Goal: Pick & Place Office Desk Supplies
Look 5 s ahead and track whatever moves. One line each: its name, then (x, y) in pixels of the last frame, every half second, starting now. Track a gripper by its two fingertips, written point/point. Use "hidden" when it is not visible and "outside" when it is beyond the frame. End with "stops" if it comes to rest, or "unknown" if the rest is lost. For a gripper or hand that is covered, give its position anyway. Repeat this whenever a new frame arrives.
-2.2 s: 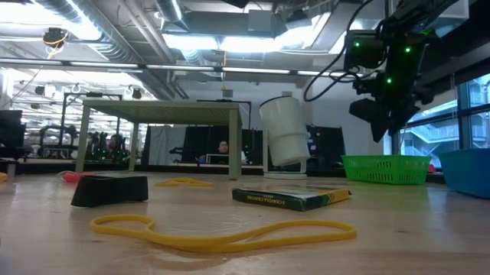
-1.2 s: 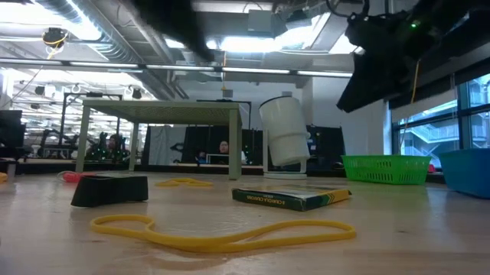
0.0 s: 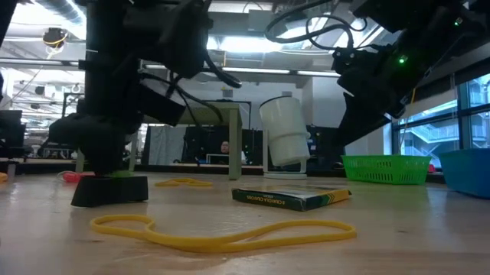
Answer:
green plastic item: (116, 180) (113, 182) (112, 183) hidden hidden (86, 191) (86, 191) hidden hidden hidden hidden
robot's left gripper: (107, 182)/(103, 189) (109, 192)/(105, 196) (103, 196)/(102, 196) (110, 186)/(109, 186) (117, 191)/(109, 191) (105, 190)/(90, 192) (107, 175)/(92, 175) (99, 191)/(84, 194) (96, 198)/(81, 203) (90, 211)/(89, 212) (188, 100)/(188, 100)
robot's right gripper: (335, 145)/(341, 144) (331, 142)/(338, 142) (331, 143)/(337, 142) (330, 142)/(336, 142) (329, 141)/(335, 141) (329, 141)/(335, 141) (327, 140)/(333, 140) (327, 140)/(333, 140) (327, 140)/(333, 140) (326, 139)/(333, 140) (316, 131)/(322, 132)

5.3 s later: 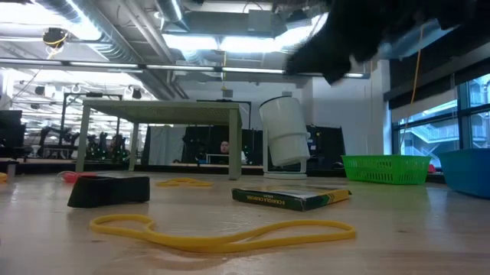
robot's left gripper: outside outside outside outside outside outside outside outside outside (179, 93)/(175, 87) (85, 154)/(87, 162)
robot's right gripper: (288, 64)/(284, 75) outside outside outside outside outside outside outside outside outside outside

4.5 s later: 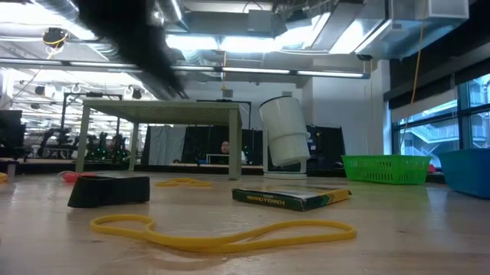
red correction tape: (77, 177) (77, 177) (78, 177) (79, 177) (79, 177) (77, 177) (62, 177) (56, 177) (50, 177) stops
robot's left gripper: (179, 93)/(175, 87) (85, 154)/(87, 162) (80, 179)/(81, 187) (76, 186)/(76, 189) (81, 185)/(81, 185) (80, 180)/(80, 183) (75, 175)/(74, 177) (68, 173)/(67, 176) (64, 172)/(64, 175) (69, 151)/(71, 152) (57, 159)/(59, 163)

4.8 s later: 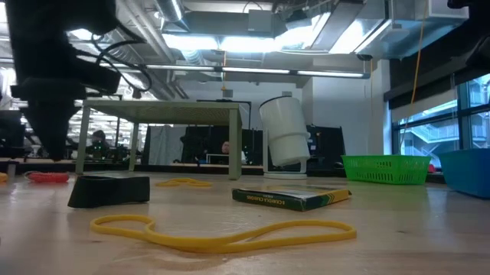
red correction tape: (47, 177) (47, 177) (66, 175) (138, 120) hidden hidden hidden hidden hidden hidden hidden
robot's left gripper: (59, 157)/(61, 159) (57, 181)/(60, 186) (63, 187)/(64, 189) (135, 139)/(135, 139) outside outside outside outside outside outside outside
robot's right gripper: outside outside outside outside outside outside/(479, 87) (350, 8)/(357, 33) outside outside outside outside

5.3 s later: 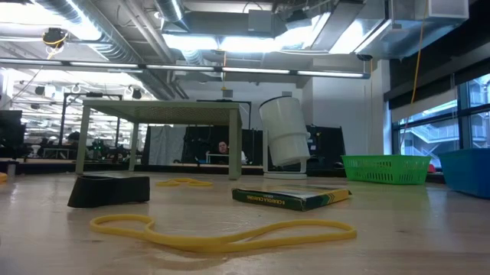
orange correction tape: (2, 177) (2, 177) (2, 177) (2, 177) (2, 177) (2, 177) (2, 177) (2, 177) hidden (9, 178) (34, 164)
robot's left gripper: outside outside outside outside outside (230, 24)/(232, 12) (70, 112)/(69, 105) outside/(4, 168) outside/(1, 188) outside (27, 175)/(27, 175)

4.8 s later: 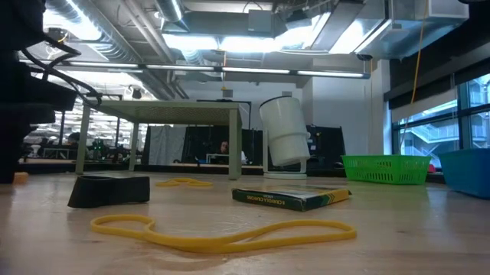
orange correction tape: (9, 178) (72, 144) hidden hidden hidden hidden hidden hidden hidden hidden hidden
robot's left gripper: (6, 183)/(6, 184) (86, 130)/(86, 130) outside outside outside outside outside outside outside outside outside

